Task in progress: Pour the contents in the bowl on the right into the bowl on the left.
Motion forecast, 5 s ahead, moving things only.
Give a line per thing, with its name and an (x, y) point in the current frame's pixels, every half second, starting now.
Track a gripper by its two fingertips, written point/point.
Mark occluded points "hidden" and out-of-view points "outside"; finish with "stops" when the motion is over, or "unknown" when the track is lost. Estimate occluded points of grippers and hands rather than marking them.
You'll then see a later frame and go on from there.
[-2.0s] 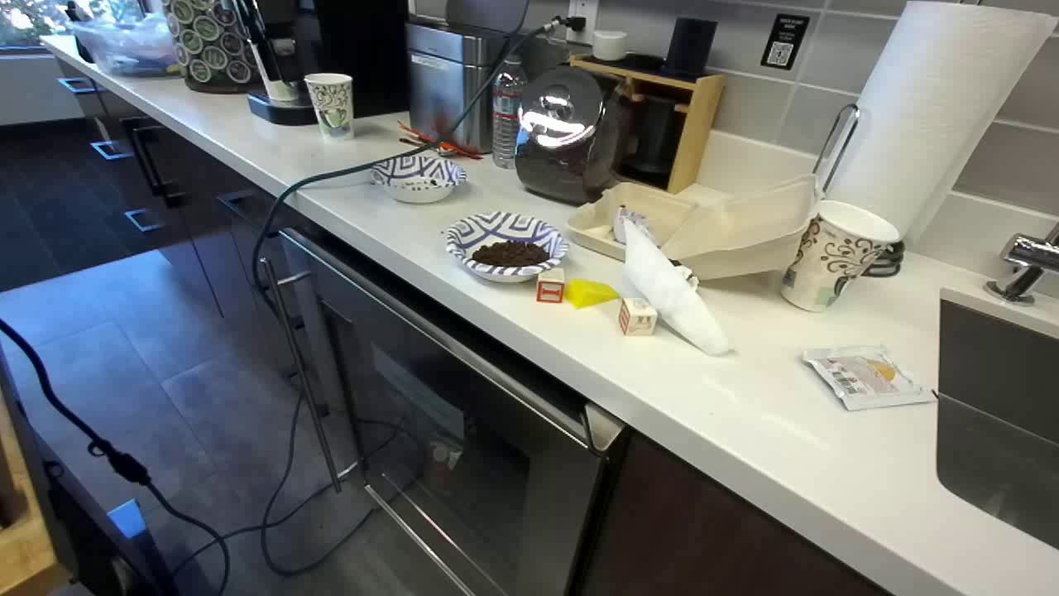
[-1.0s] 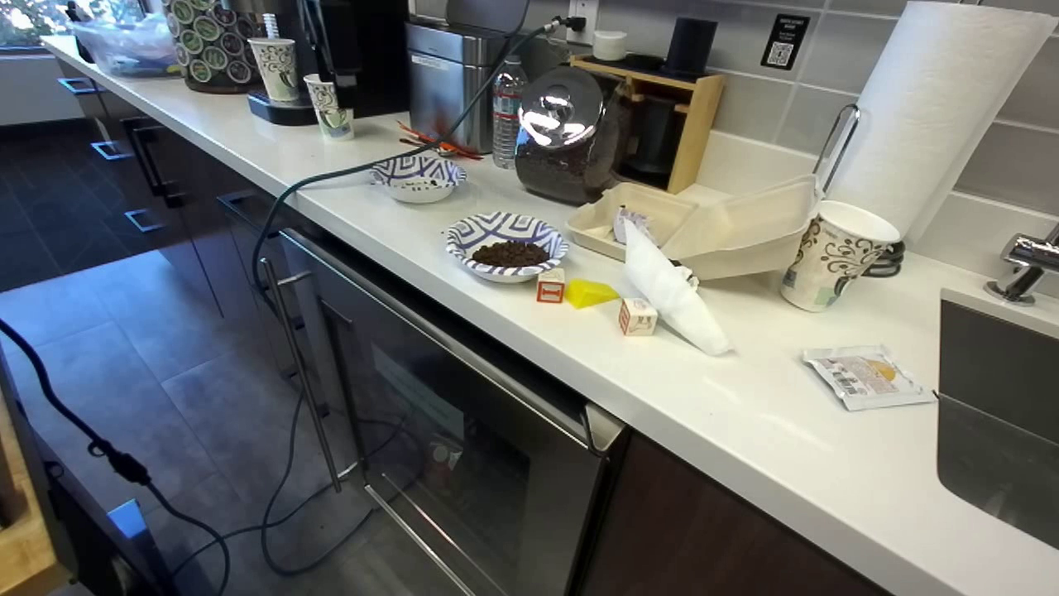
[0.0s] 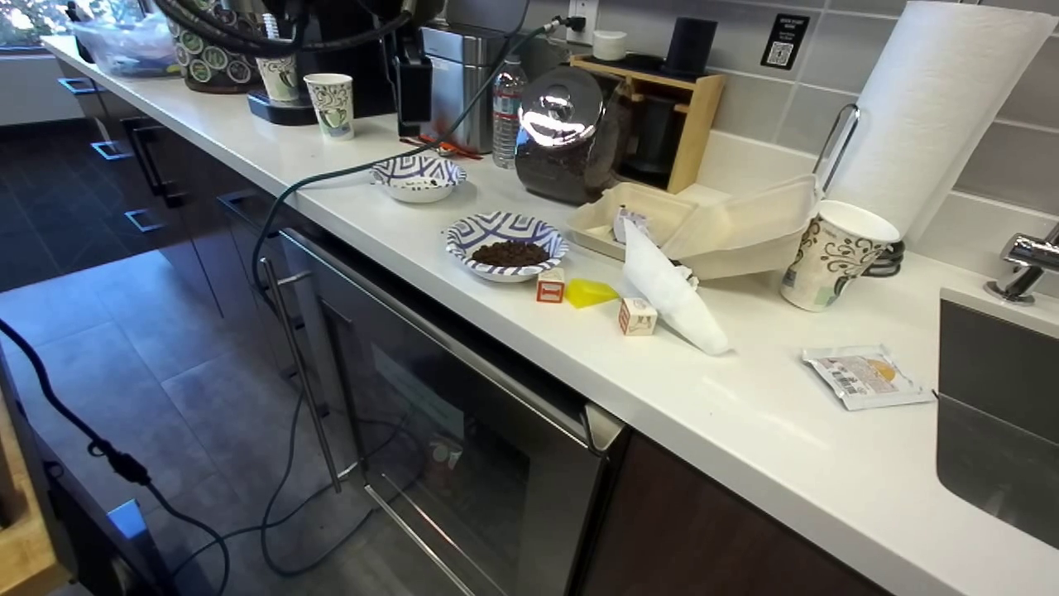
blue and white patterned paper bowl: (505, 247) (505, 247) (505, 247) (505, 247) (505, 247) (505, 247) (509, 245) (506, 224) (465, 190) (414, 172) (389, 164)
gripper: (408, 137)/(391, 78) (472, 204)/(478, 126) (491, 215)/(499, 136) (505, 264)/(520, 190) (501, 294)/(517, 226) (502, 295)/(514, 244) (507, 274)/(510, 265) (510, 265)/(510, 263) (468, 202)/(468, 199) (405, 175)/(404, 173) (396, 165)/(396, 163)

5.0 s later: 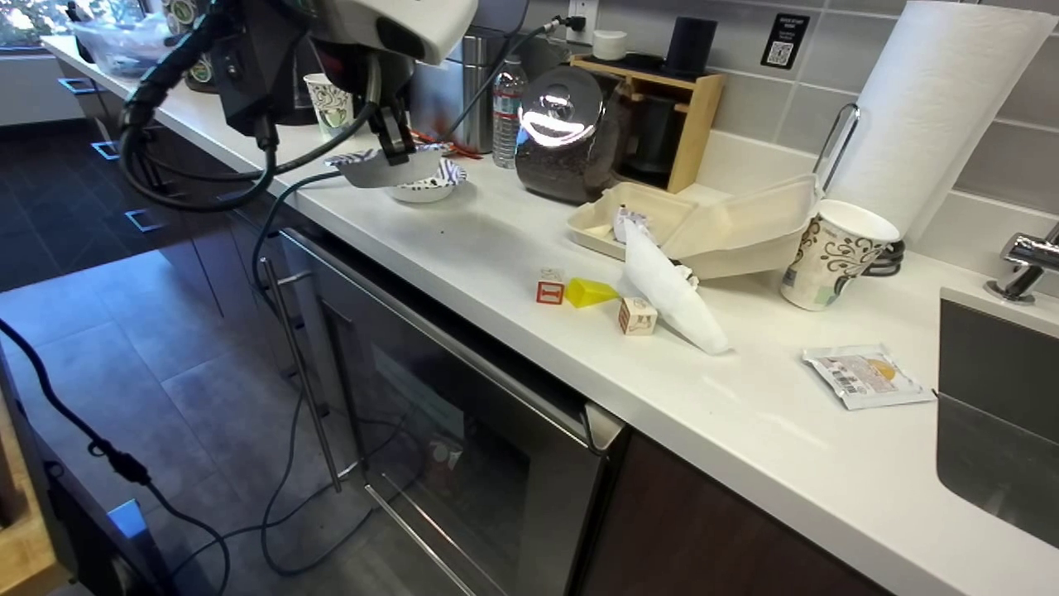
blue and white patterned paper bowl: (389, 164) (404, 130) (439, 124) (433, 130) (432, 119) (434, 108) (432, 110) (430, 116) (429, 106) (431, 95) (433, 87)
gripper: (396, 165)/(396, 163) (409, 125)/(408, 123) (442, 113)/(441, 112) (436, 117)/(436, 116) (430, 103)/(430, 103) (429, 87)/(428, 87) (422, 91)/(421, 91) (419, 101)/(418, 101) (415, 86)/(414, 86) (413, 75)/(413, 75) (413, 70)/(413, 71)

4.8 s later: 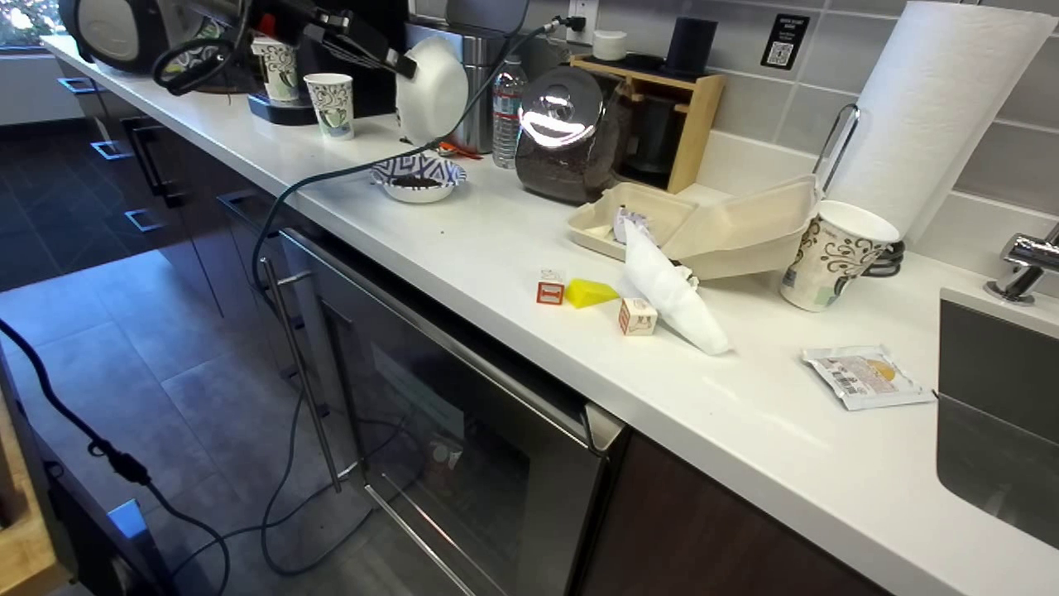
blue and white patterned paper bowl: (432, 91) (435, 82) (431, 71) (427, 60) (439, 53) (449, 81) (468, 116) (459, 119) (412, 99) (365, 94) (319, 93)
gripper: (413, 71)/(412, 71) (415, 63)/(415, 64) (399, 51)/(399, 51) (396, 41)/(396, 42) (415, 31)/(415, 31) (422, 45)/(422, 45) (455, 99)/(455, 99) (461, 104)/(460, 103) (427, 91)/(426, 90) (351, 79)/(350, 77) (307, 86)/(306, 85)

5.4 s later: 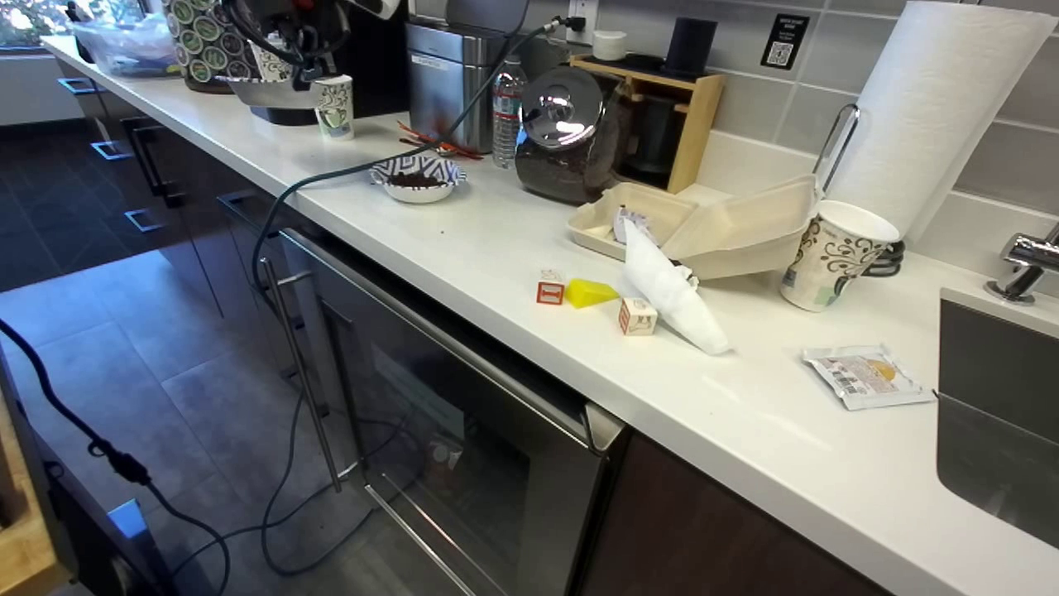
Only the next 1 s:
blue and white patterned paper bowl: (281, 91) (313, 95) (345, 98)
gripper: (300, 92)/(300, 90) (345, 108)/(345, 107) (354, 107)/(354, 106)

